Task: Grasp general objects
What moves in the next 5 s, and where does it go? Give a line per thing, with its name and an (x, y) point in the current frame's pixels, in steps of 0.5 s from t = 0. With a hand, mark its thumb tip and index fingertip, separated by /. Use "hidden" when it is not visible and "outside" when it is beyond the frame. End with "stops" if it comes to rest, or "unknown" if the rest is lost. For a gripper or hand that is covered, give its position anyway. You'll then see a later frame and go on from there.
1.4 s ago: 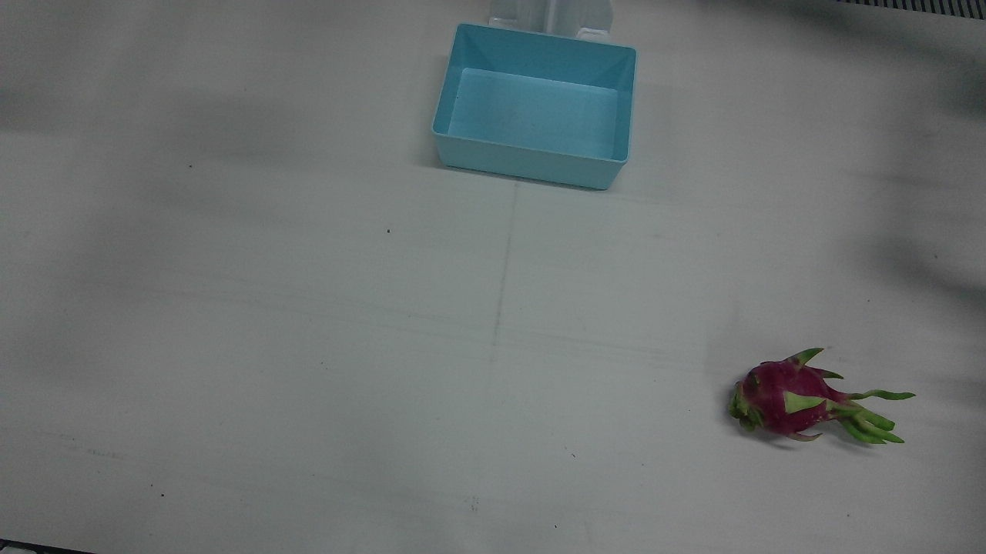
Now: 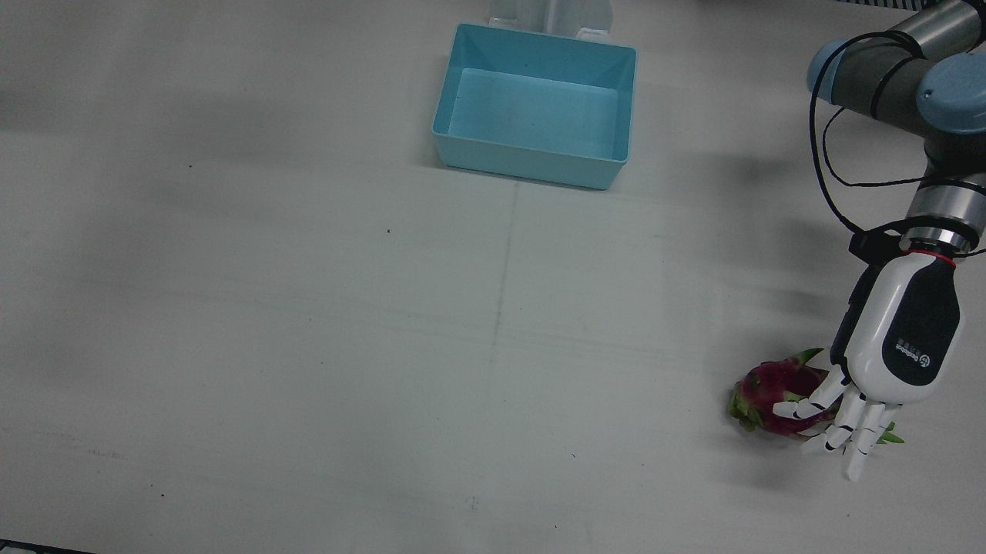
dragon fruit: (800, 400) (800, 400) (800, 400) (799, 400) (797, 399) (800, 397) (807, 394) (814, 390) (819, 387) (797, 365) (767, 334)
five-fingered robot hand: (775, 409)/(803, 449) (770, 413)/(798, 452) (764, 416)/(794, 455) (753, 413)/(779, 454) (737, 408)/(760, 451) (735, 399)/(753, 440) (747, 388)/(758, 420) (759, 378)/(764, 400) (763, 373)/(767, 393) (744, 346)/(747, 367) (719, 310)/(719, 331)

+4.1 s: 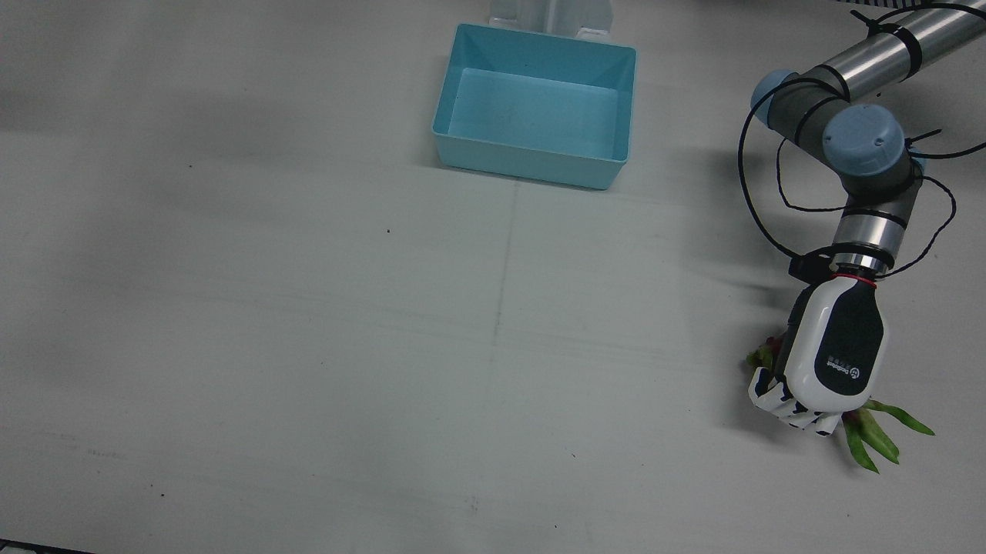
dragon fruit: (820, 386) (789, 356) (758, 326) (717, 283) (661, 220) (609, 152) (561, 78) (538, 31) (537, 28) (539, 39) (542, 70)
five-fingered robot hand: (763, 372)/(767, 392) (737, 336)/(739, 357) (712, 300)/(712, 321) (681, 248)/(677, 270) (643, 173)/(633, 193) (598, 101)/(584, 118) (547, 33)/(531, 43) (527, 2)/(508, 5) (523, 0)/(495, 0) (518, 0)/(478, 0) (517, 0)/(476, 0)

